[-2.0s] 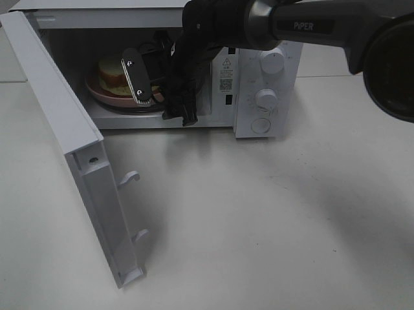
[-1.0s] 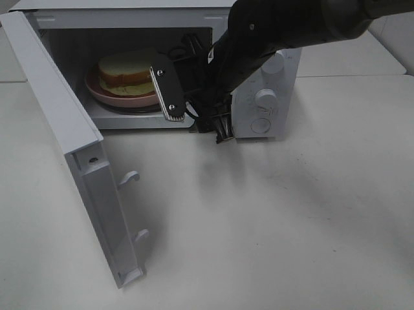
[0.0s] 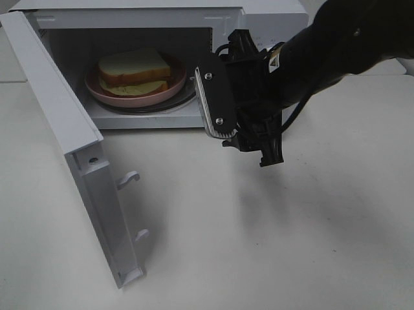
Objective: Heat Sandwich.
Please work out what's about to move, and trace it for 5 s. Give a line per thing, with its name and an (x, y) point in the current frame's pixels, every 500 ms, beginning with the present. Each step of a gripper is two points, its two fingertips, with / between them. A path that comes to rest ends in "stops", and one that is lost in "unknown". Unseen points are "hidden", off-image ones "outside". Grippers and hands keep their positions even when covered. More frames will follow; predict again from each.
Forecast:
right gripper: (223, 144)/(229, 94) (239, 144)/(249, 89) (263, 147)/(278, 84) (281, 150)/(300, 81) outside outside outside outside outside outside outside

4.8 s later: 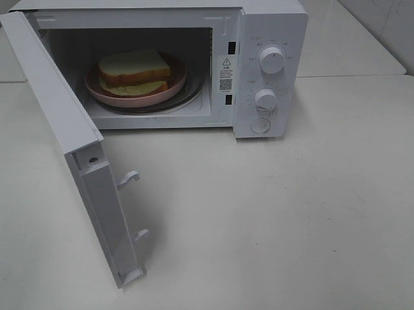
white microwave door: (69, 142) (69, 142) (69, 142) (69, 142) (69, 142) (69, 142) (69, 142) (69, 142) (69, 142) (90, 130) (119, 109)
left gripper: outside outside outside outside outside outside outside outside outside (60, 100)/(63, 110) (90, 90)/(92, 100)

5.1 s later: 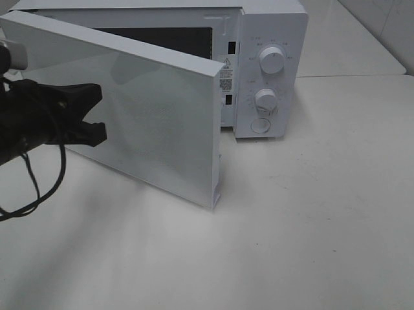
white microwave door: (124, 105) (128, 94) (132, 83) (132, 80) stops
left gripper: (99, 87)/(101, 97) (137, 72)/(141, 80) (176, 57)/(180, 63) (195, 60)/(200, 65) (209, 61)/(214, 65) (207, 61)/(213, 65) (202, 74)/(207, 79) (224, 132)/(227, 140) (136, 154)/(132, 165) outside outside

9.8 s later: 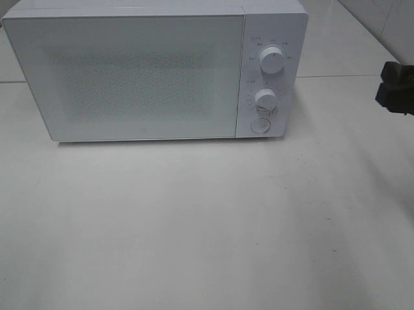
right gripper: (387, 65)/(413, 68) (330, 84)/(366, 87) (273, 103)/(318, 105) (253, 98)/(298, 99) (240, 94)/(286, 94) (241, 95)/(283, 95) (250, 96)/(279, 96) (255, 96)/(276, 98) (256, 96)/(276, 99) (259, 93)/(274, 104) (263, 91)/(269, 108)

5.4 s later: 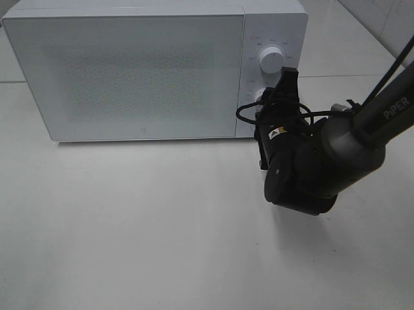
right gripper: (268, 90)/(263, 109) (270, 90)/(261, 108) (270, 90)/(261, 108) (270, 89)/(262, 110) (267, 86)/(261, 118) (264, 106)/(266, 118) (260, 126)/(271, 118) (257, 146)/(276, 119) (290, 171)/(288, 141) (346, 176)/(341, 161) outside

